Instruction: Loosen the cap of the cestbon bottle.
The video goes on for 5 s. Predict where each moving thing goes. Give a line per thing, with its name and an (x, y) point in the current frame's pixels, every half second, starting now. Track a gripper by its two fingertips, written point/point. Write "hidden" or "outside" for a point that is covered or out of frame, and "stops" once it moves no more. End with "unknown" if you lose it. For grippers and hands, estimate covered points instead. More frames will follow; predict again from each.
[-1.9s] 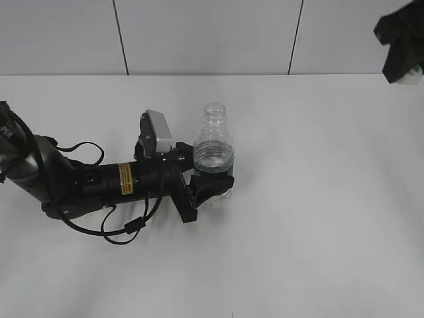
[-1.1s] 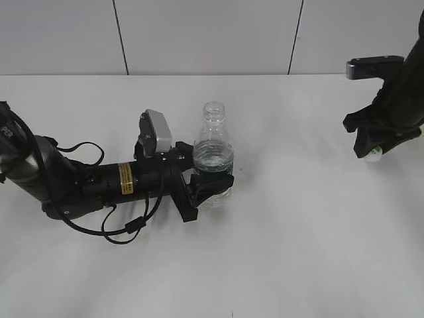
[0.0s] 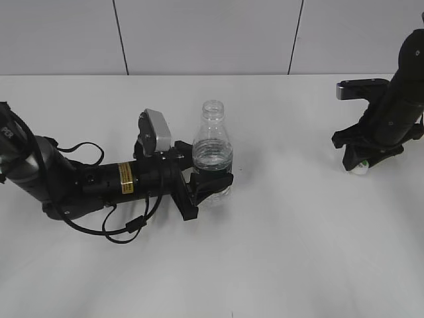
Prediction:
robot's left gripper: (221, 159)/(230, 175) (221, 158)/(230, 175) (220, 158)/(230, 175) (218, 156)/(231, 177) (221, 113)/(236, 132) (218, 25)/(236, 43) outside (44, 30)/(84, 28) outside/(23, 84) outside/(15, 107) outside
robot's right gripper: (349, 167)/(364, 164) (346, 170)/(368, 166) (345, 177)/(374, 170) (345, 177)/(374, 170) (346, 177)/(373, 170) (347, 182)/(375, 174) (359, 140)/(389, 132) (376, 133)/(409, 125) (387, 145)/(422, 139) (408, 144)/outside outside

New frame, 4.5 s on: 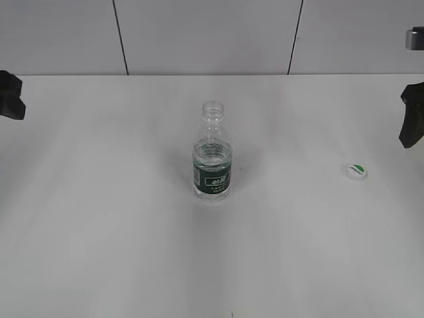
robot's left gripper: outside/(14, 107) outside outside stops
robot's right gripper: (408, 144)/outside outside outside outside outside outside outside outside stops

